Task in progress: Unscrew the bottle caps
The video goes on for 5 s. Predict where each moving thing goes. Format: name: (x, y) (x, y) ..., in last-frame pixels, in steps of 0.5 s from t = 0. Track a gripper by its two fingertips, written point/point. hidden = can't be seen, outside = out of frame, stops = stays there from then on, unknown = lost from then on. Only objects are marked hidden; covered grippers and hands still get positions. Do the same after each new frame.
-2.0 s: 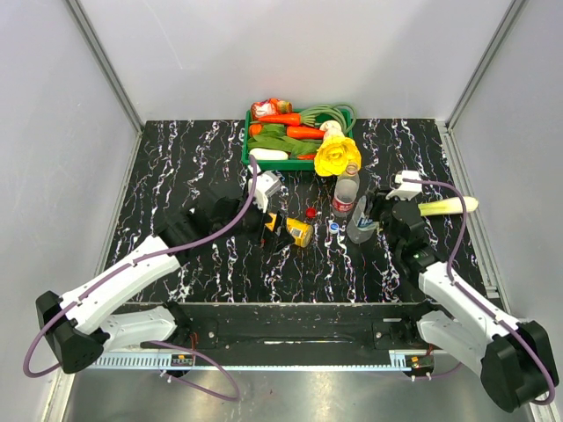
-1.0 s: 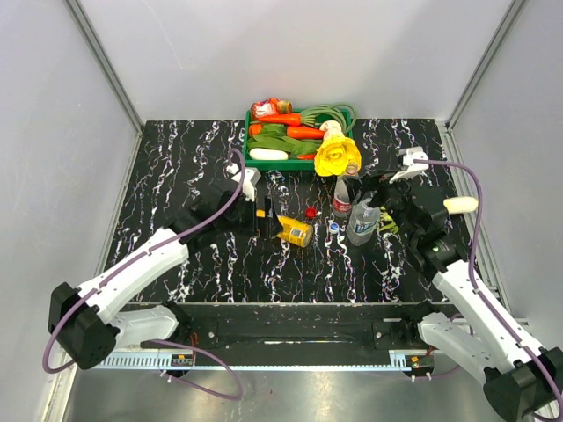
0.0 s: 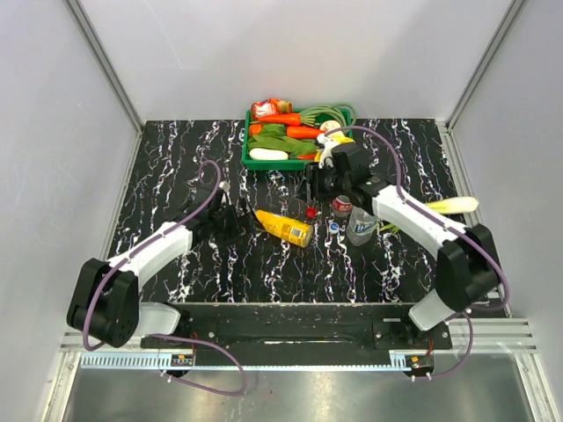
orange juice bottle: (285, 228) (276, 233) (267, 239) (259, 243) (253, 237) (248, 220) (252, 214) (259, 219) (261, 221) stops
yellow bottle cap: hidden hidden hidden (265, 208) (261, 200) (259, 177) (269, 166) (280, 174) (282, 176) stops
robot's left gripper: (241, 241)/(264, 230) (248, 242)/(269, 231) (252, 250)/(274, 242) (252, 251)/(275, 248) (246, 246)/(264, 246) (238, 223)/(256, 227) (247, 219)/(262, 229) (254, 221)/(269, 233) stops
robot's right gripper: (296, 196)/(308, 194) (296, 220)/(297, 220) (289, 237)/(289, 237) (284, 242)/(286, 241) (274, 221)/(294, 216) (279, 193)/(301, 188) (277, 177)/(296, 173) (274, 165)/(289, 167) (271, 166)/(280, 169) (273, 168)/(277, 169) (273, 170)/(276, 171)

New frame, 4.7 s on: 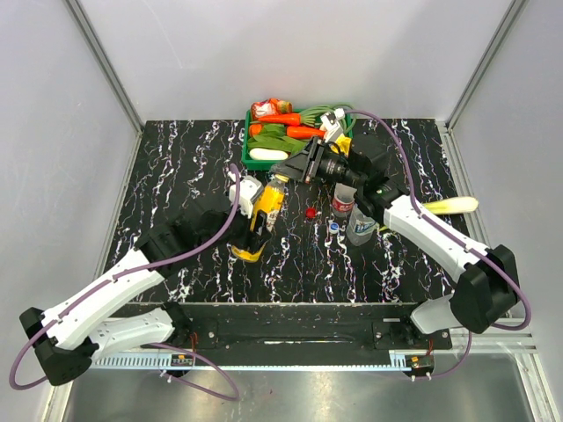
orange juice bottle: (261, 222) (262, 225) (269, 226) (278, 236) (282, 238) (282, 226) (279, 218) (279, 217) (283, 220) (287, 230) (290, 234)
yellow bottle cap: (281, 178) (281, 181) (292, 182) (300, 191) (300, 192) (301, 180) (304, 175) (306, 175) (308, 178) (309, 188) (311, 193)
robot's left gripper: (253, 222)/(270, 234) (254, 225)/(271, 237) (266, 226)/(278, 238) (283, 239)/(287, 253) (282, 234)/(289, 254) (269, 222)/(287, 242) (263, 220)/(289, 236) (269, 223)/(286, 235) (279, 228)/(294, 240) (289, 241)/(297, 255) (294, 246)/(298, 261)
robot's right gripper: (273, 169)/(276, 169) (272, 174)/(275, 173) (283, 174)/(283, 172) (291, 185)/(289, 181) (292, 188)/(290, 184) (290, 169)/(292, 169) (297, 165)/(301, 166) (297, 165)/(301, 166) (299, 167)/(302, 166) (299, 179)/(300, 175) (302, 185)/(303, 176)

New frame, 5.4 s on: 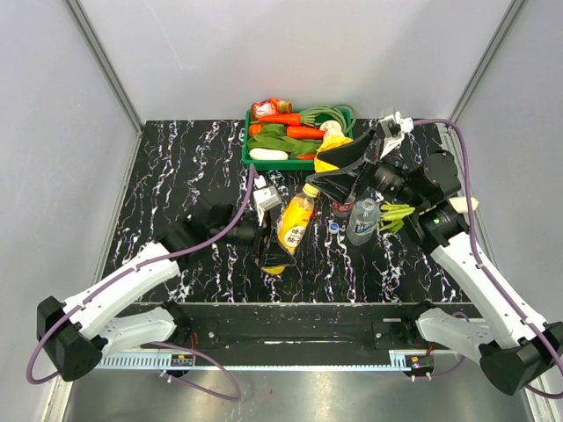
orange juice bottle: (290, 232) (281, 225) (274, 218) (267, 211) (268, 212) (270, 214) (272, 215) (278, 221) (288, 235) (290, 242) (287, 239)
yellow bottle cap: (311, 189) (304, 183) (297, 176) (290, 169) (291, 170) (293, 171) (295, 175) (296, 179) (302, 189) stops
robot's left gripper: (290, 246)/(296, 260) (278, 239)/(290, 251) (259, 225)/(276, 235) (256, 222)/(275, 232) (257, 222)/(276, 232) (258, 223)/(277, 233) (259, 226)/(278, 236) (273, 234)/(289, 244) (294, 248)/(301, 260) (301, 259)/(300, 273) (294, 253)/(298, 266)
robot's right gripper: (308, 175)/(318, 154) (309, 159)/(329, 152) (300, 156)/(320, 155) (286, 161)/(303, 166) (283, 162)/(291, 165) (285, 165)/(290, 167) (287, 169)/(291, 171) (288, 172)/(291, 172) (295, 181)/(296, 177) (302, 191)/(300, 184) (302, 195)/(299, 173)

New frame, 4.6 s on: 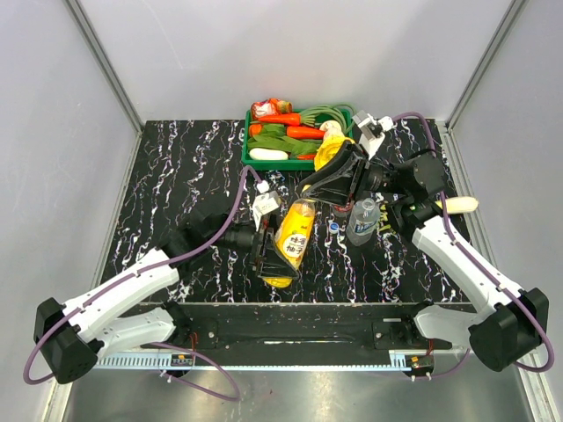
orange juice bottle: (290, 244) (285, 237) (272, 223) (269, 217) (268, 214) (268, 215) (269, 221) (282, 222) (281, 223) (273, 216) (275, 214)
yellow bottle cap: (308, 191) (304, 188) (293, 176) (292, 174) (293, 176) (292, 176) (294, 179) (298, 174) (297, 175) (294, 170) (299, 171)
robot's left gripper: (300, 259)/(300, 272) (290, 252)/(296, 265) (268, 233)/(283, 244) (255, 223)/(273, 235) (250, 221)/(269, 233) (249, 221)/(268, 232) (260, 229)/(278, 241) (287, 237)/(299, 251) (280, 235)/(294, 250) (261, 222)/(279, 235) (259, 221)/(277, 234)
robot's right gripper: (302, 192)/(300, 184) (301, 190)/(300, 170) (293, 169)/(304, 162) (285, 172)/(299, 175) (283, 170)/(290, 173) (284, 171)/(288, 173) (289, 178)/(292, 177) (299, 179)/(299, 175) (298, 178)/(303, 166) (294, 165)/(305, 163) (292, 164)/(299, 166)

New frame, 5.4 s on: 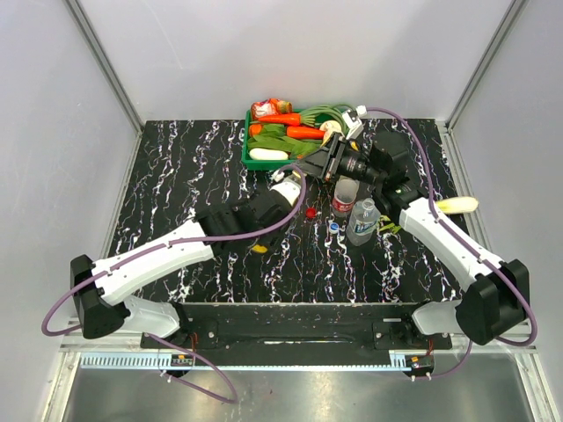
orange juice bottle: (275, 215) (279, 221) (286, 235) (291, 243) (291, 241) (288, 230) (266, 213) (236, 191) (223, 185) (227, 196) (227, 197)
yellow bottle cap: (299, 172) (301, 178) (306, 188) (314, 187) (321, 172) hidden hidden hidden hidden hidden (304, 238)
robot's left gripper: (257, 222)/(276, 235) (271, 231)/(288, 244) (291, 251)/(298, 265) (301, 258)/(301, 274) (299, 262)/(299, 277) (294, 251)/(299, 263) (271, 233)/(281, 237) (238, 212)/(252, 214) (233, 203)/(247, 207) (236, 216)/(249, 220) (236, 217)/(249, 220)
robot's right gripper: (291, 165)/(294, 166) (294, 169)/(297, 168) (297, 181)/(296, 176) (307, 190)/(303, 181) (314, 176)/(311, 168) (318, 165)/(319, 158) (310, 176)/(313, 171) (283, 199)/(288, 196) (279, 221)/(285, 218) (282, 226)/(292, 222) (276, 213)/(295, 205)

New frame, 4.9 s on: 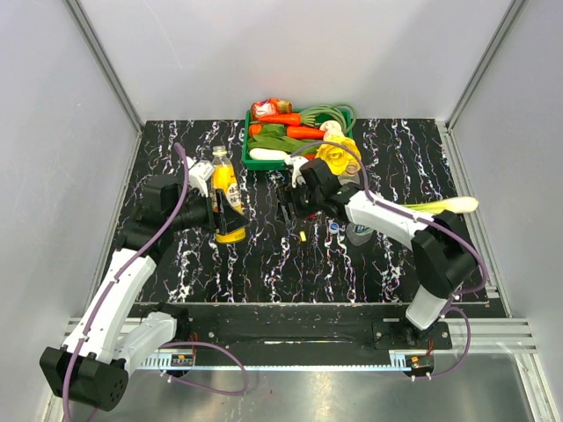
orange juice bottle: (227, 197) (228, 198) (242, 210) (262, 227) (274, 231) (278, 231) (281, 232) (286, 232) (295, 220) (299, 217) (298, 213)
yellow bottle cap: (303, 236) (310, 246) stops
robot's left gripper: (236, 217)/(249, 220) (237, 217)/(249, 221) (246, 229)/(258, 233) (266, 249)/(278, 257) (277, 249)/(288, 260) (280, 248)/(291, 259) (281, 247)/(292, 258) (266, 224)/(283, 235) (245, 213)/(264, 221) (232, 207)/(256, 213) (213, 202)/(241, 207)
robot's right gripper: (277, 218)/(295, 209) (274, 209)/(296, 199) (275, 189)/(295, 182) (280, 181)/(290, 177) (280, 181)/(288, 178) (283, 185)/(285, 184) (285, 185)/(287, 183) (289, 188)/(292, 187) (302, 179)/(306, 176) (304, 177)/(310, 173) (299, 174)/(305, 171)

